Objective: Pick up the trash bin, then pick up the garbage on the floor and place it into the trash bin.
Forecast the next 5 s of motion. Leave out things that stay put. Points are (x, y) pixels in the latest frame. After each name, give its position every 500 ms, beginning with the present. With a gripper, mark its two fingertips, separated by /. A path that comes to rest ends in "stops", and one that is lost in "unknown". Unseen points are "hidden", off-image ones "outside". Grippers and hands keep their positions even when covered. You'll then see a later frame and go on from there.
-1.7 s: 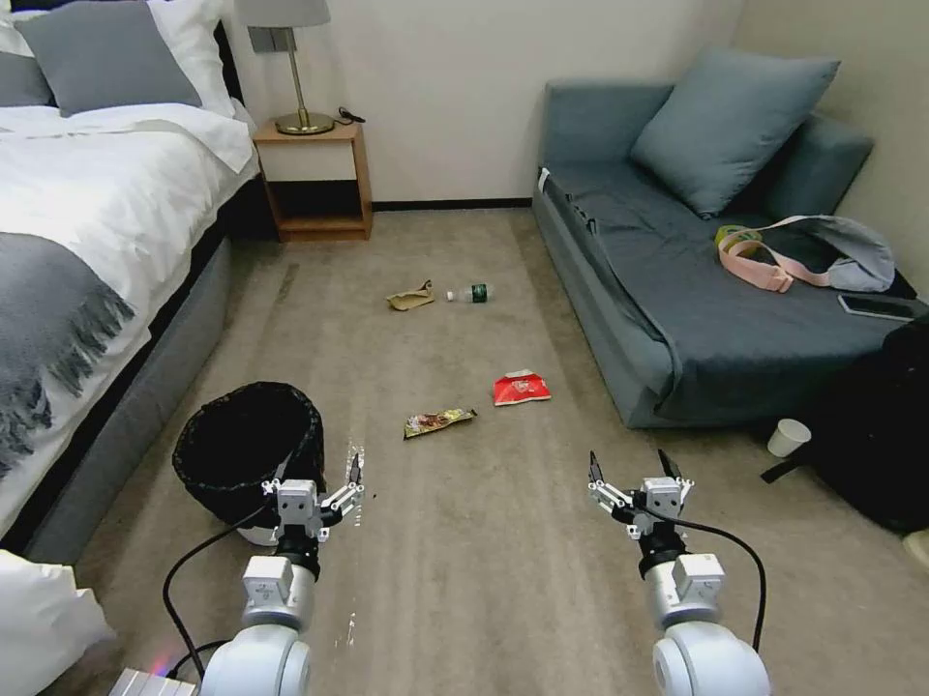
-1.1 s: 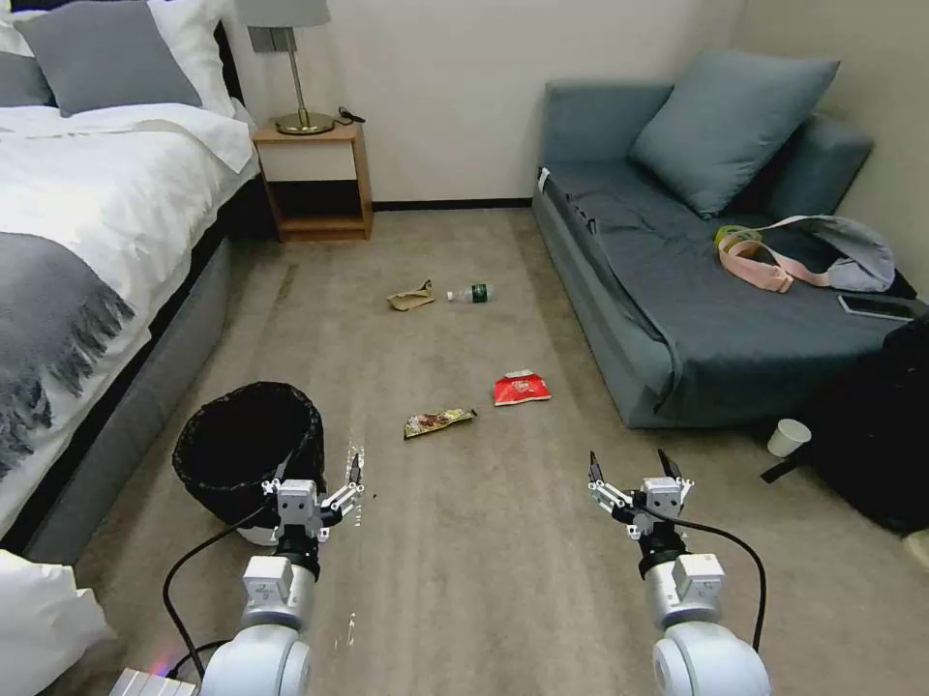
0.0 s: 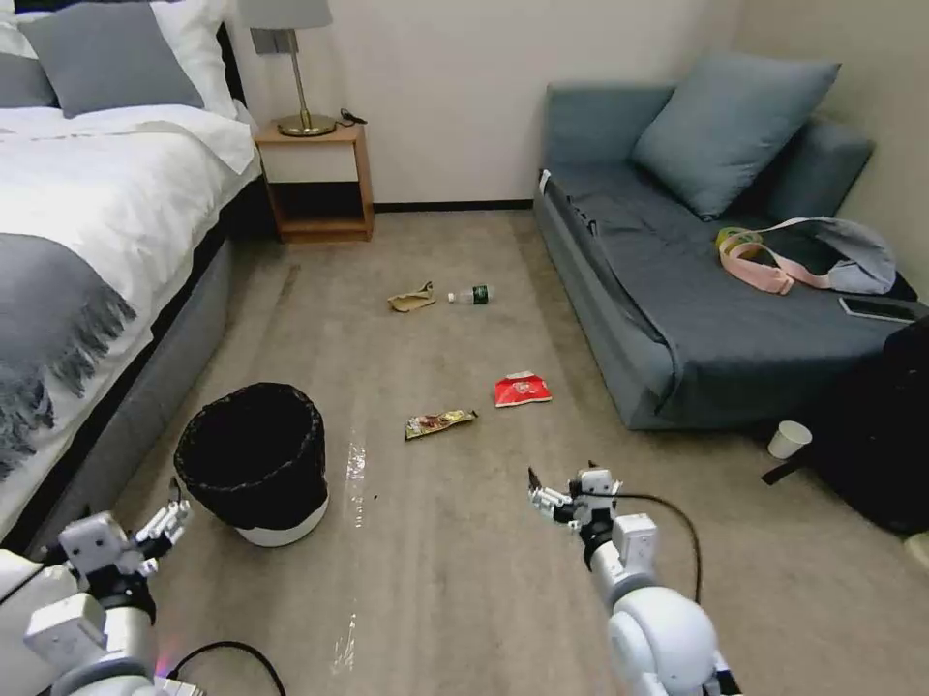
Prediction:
trash bin with black liner: (253, 461) (253, 461) (253, 461) (253, 461) (253, 461) (253, 461) (251, 461) (250, 463) (248, 462) (227, 470) (193, 486)
robot's left gripper: (95, 527)/(181, 495) (69, 499)/(159, 467) (76, 480)/(156, 456) (91, 476)/(167, 460) (105, 456)/(177, 440) (144, 448)/(208, 436) (166, 460)/(224, 452) (171, 466)/(201, 461) (178, 468)/(185, 466) (152, 459)/(156, 458) (118, 464)/(121, 463)
robot's right gripper: (587, 476)/(529, 481) (593, 463)/(535, 469) (589, 464)/(531, 470) (573, 462)/(518, 469) (566, 465)/(511, 473) (570, 464)/(516, 470) (562, 456)/(509, 462) (553, 459)/(500, 465) (551, 467)/(498, 473) (548, 471)/(495, 476) (544, 470)/(490, 476)

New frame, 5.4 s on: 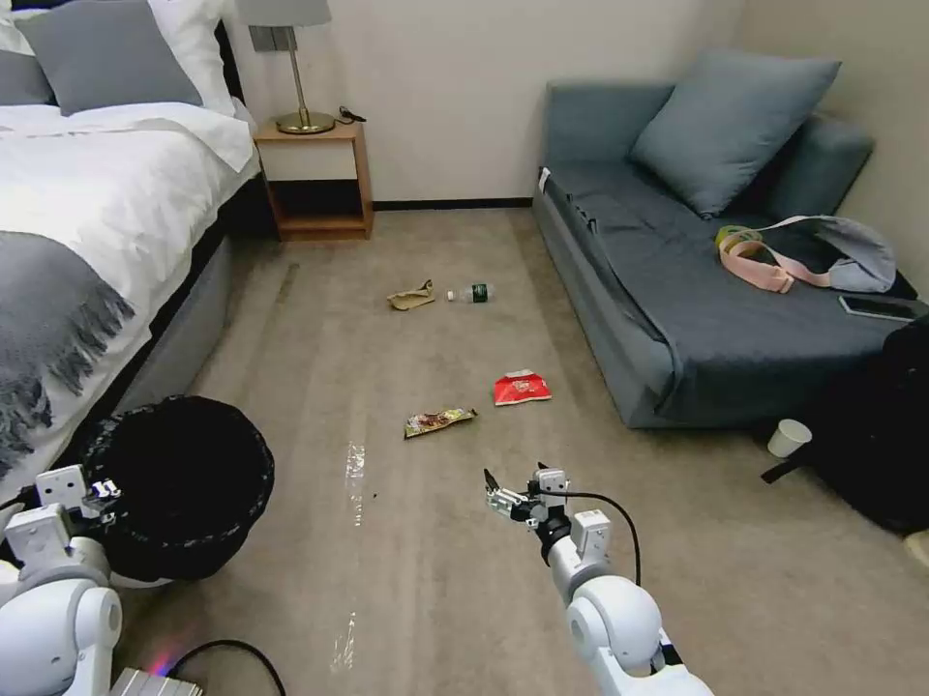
yellow and brown snack wrapper: (437, 422) (437, 422) (437, 445) (434, 482) (432, 524) (431, 574) (428, 608) (428, 608) (428, 608) (428, 605) (426, 591)
red snack bag: (521, 389) (521, 389) (525, 409) (530, 442) (535, 477) (540, 516) (544, 547) stops
clear plastic bottle with green label: (470, 294) (470, 294) (472, 306) (473, 324) (474, 344) (475, 367) (475, 381) stops
crumpled brown paper bag: (411, 297) (411, 297) (411, 309) (408, 328) (405, 349) (401, 373) (398, 386) stops
robot's right gripper: (541, 467)/(488, 474) (533, 469)/(480, 476) (531, 471)/(479, 478) (527, 472)/(475, 480) (520, 471)/(468, 479) (513, 475)/(462, 484) (491, 479)/(442, 499) (475, 502)/(443, 547) (473, 569)/(459, 628) (453, 568)/(441, 624) (444, 567)/(436, 601)

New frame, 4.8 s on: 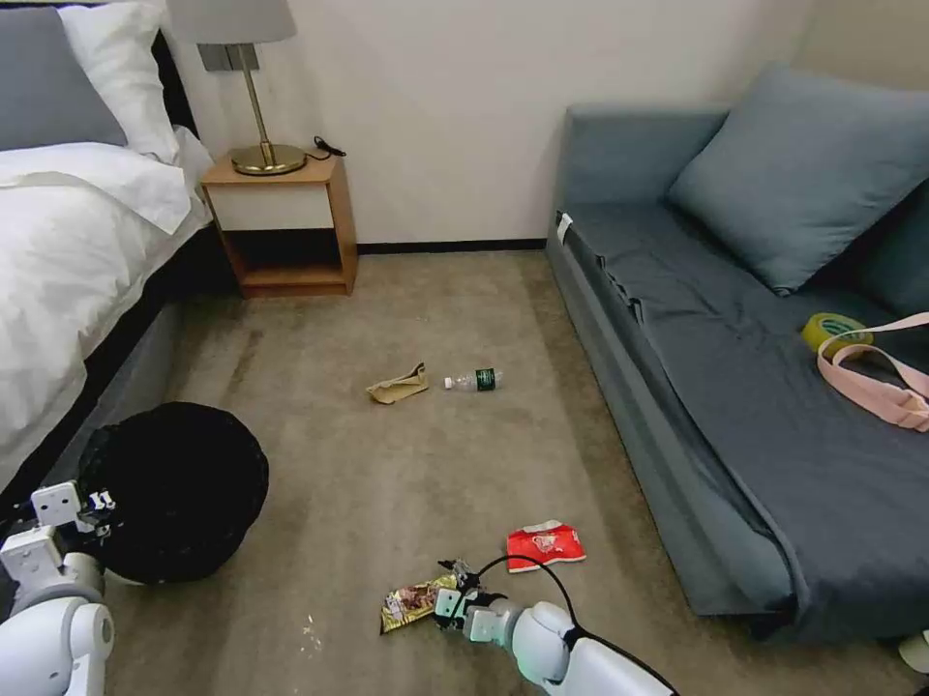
trash bin with black liner: (174, 493) (171, 490) (181, 493) (196, 492) (250, 488) (283, 476) (307, 468) (296, 470) (292, 474) (296, 475) (301, 474)
yellow and brown snack wrapper: (427, 602) (425, 576) (424, 538) (405, 501) (366, 442) (338, 441) (314, 455) (286, 479) (277, 486) (280, 487) (286, 486)
robot's left gripper: (92, 483)/(96, 482) (91, 480)/(94, 479) (102, 483)/(106, 482) (109, 484)/(113, 483) (189, 465)/(192, 464) (244, 446)/(247, 446) (239, 447)/(242, 447) (226, 450)/(230, 450) (223, 454)/(226, 454) (225, 453)/(228, 452) (236, 451)/(238, 451)
robot's right gripper: (448, 563)/(438, 609) (439, 565)/(435, 580) (439, 557)/(438, 557) (422, 510)/(422, 510) (373, 465)/(373, 465) (333, 453)/(333, 453) (335, 452)/(323, 466) (430, 448)/(406, 488) (512, 488)/(499, 538) (550, 503)/(538, 551) (554, 524)/(547, 552)

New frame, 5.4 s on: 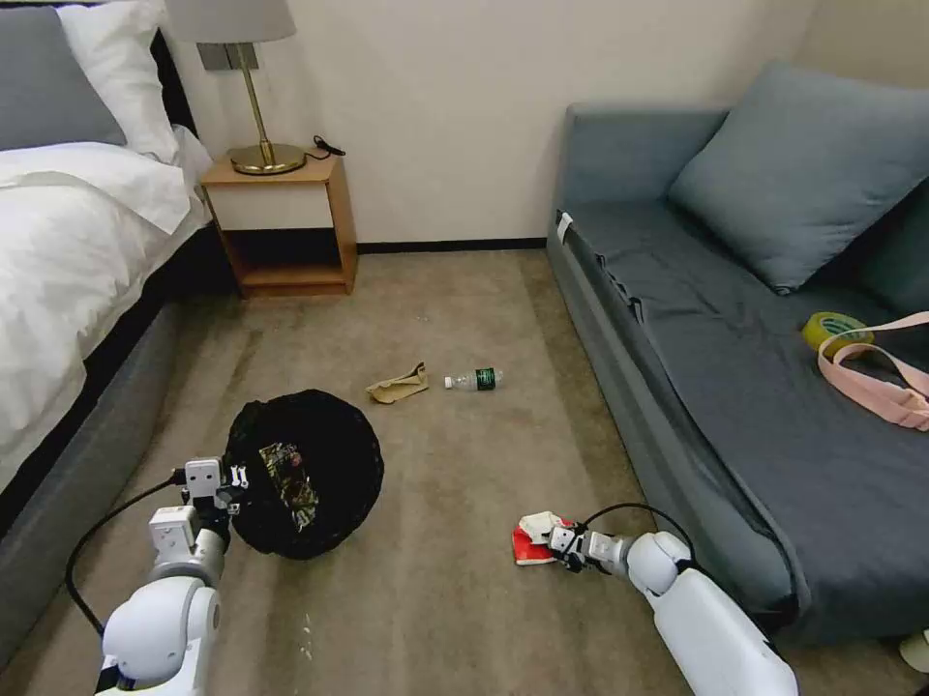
trash bin with black liner: (305, 473) (301, 475) (302, 477) (307, 479) (303, 483) (293, 480) (277, 474) stops
red snack bag: (543, 539) (510, 491) (437, 472) (339, 474) (300, 471) (287, 499) (271, 496) stops
clear plastic bottle with green label: (475, 381) (475, 381) (475, 381) (475, 381) (475, 381) (475, 381) (475, 381) (475, 386) (476, 390) (477, 412) (478, 450)
crumpled brown paper bag: (398, 386) (398, 386) (398, 386) (398, 386) (398, 386) (398, 386) (398, 386) (398, 391) (398, 395) (395, 418) (389, 457)
robot's left gripper: (237, 452)/(240, 452) (234, 454)/(237, 454) (233, 458)/(236, 458) (239, 457)/(242, 457) (235, 460)/(238, 460) (226, 459)/(229, 459) (207, 457)/(210, 457) (200, 457)/(203, 456) (204, 458)/(207, 458) stops
robot's right gripper: (549, 537)/(547, 545) (532, 509)/(532, 509) (429, 472)/(429, 472) (316, 480)/(316, 480) (318, 454)/(314, 462) (335, 424)/(310, 461) (445, 418)/(409, 453) (510, 427)/(473, 450) (503, 430)/(466, 452) (495, 430)/(458, 453) (491, 429)/(454, 455)

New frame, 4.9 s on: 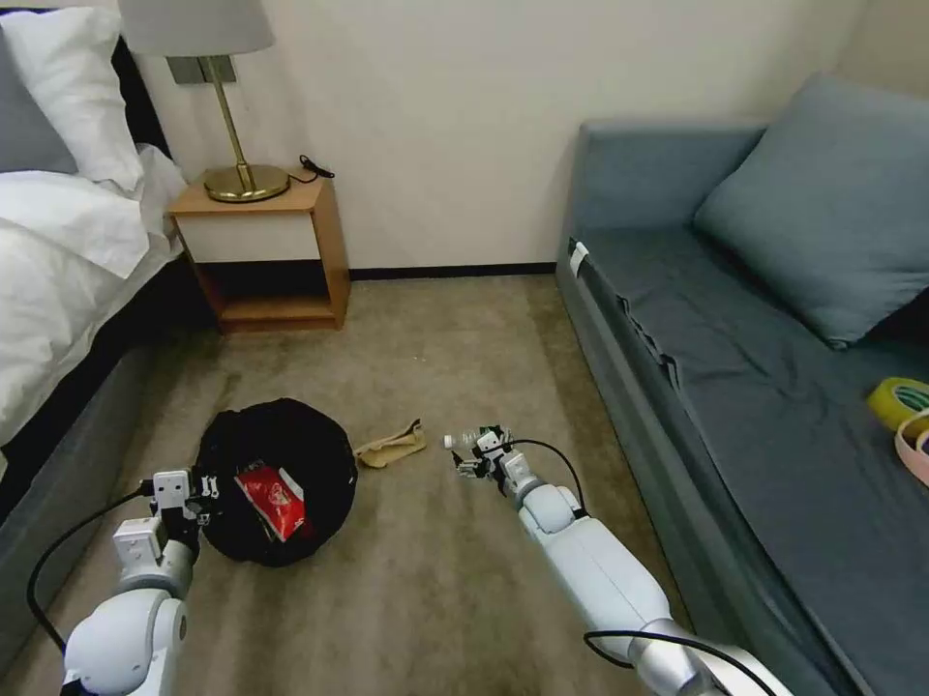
clear plastic bottle with green label: (478, 439) (480, 493) (485, 545) (488, 600) (488, 599) (488, 599) (487, 599) (485, 599) (475, 577) (454, 523) (340, 473)
crumpled brown paper bag: (390, 447) (385, 500) (376, 557) (367, 613) stops
robot's right gripper: (492, 430)/(455, 454) (485, 429)/(449, 458) (474, 437)/(440, 471) (455, 459)/(430, 503) (490, 529)/(484, 585) (486, 557)/(485, 615) (476, 562)/(474, 618) (472, 578)/(472, 618) (466, 589)/(466, 604) (438, 518)/(436, 529) (337, 471)/(334, 484)

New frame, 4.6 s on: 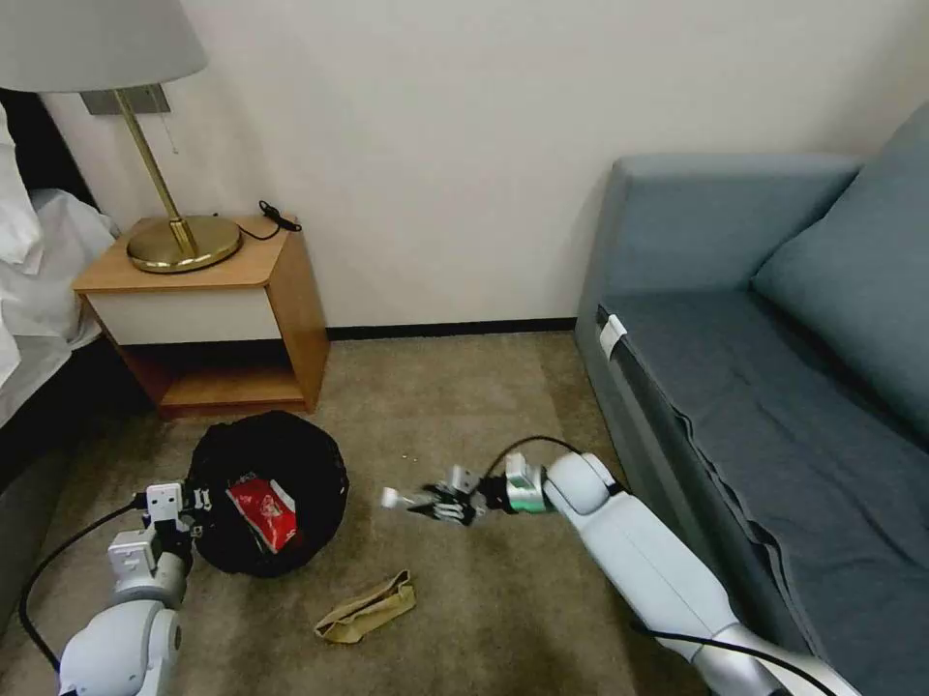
trash bin with black liner: (269, 493) (279, 490) (279, 481) (282, 487) (261, 490) (239, 493) stops
red snack bag: (263, 512) (274, 508) (279, 499) (277, 505) (258, 507) (238, 510) stops
clear plastic bottle with green label: (433, 505) (316, 465) (263, 441) (277, 494) (256, 500) (235, 505) stops
crumpled brown paper bag: (367, 609) (367, 609) (367, 609) (367, 609) (367, 609) (367, 609) (367, 609) (367, 609) (367, 608) (367, 608) (370, 562)
robot's left gripper: (199, 475)/(202, 474) (211, 472)/(213, 471) (212, 464)/(215, 464) (215, 468)/(218, 468) (182, 477)/(185, 477) (168, 480)/(171, 479) (165, 480)/(169, 479) (155, 480)/(159, 480) (161, 477)/(165, 476) stops
robot's right gripper: (420, 499)/(418, 511) (315, 461)/(310, 473) (264, 435)/(256, 445) (288, 422)/(261, 459) (332, 476)/(315, 534) (365, 552)/(362, 612) (363, 572)/(366, 632) (374, 571)/(375, 630) (380, 587)/(382, 626) (382, 600)/(382, 607) (383, 600)/(383, 600)

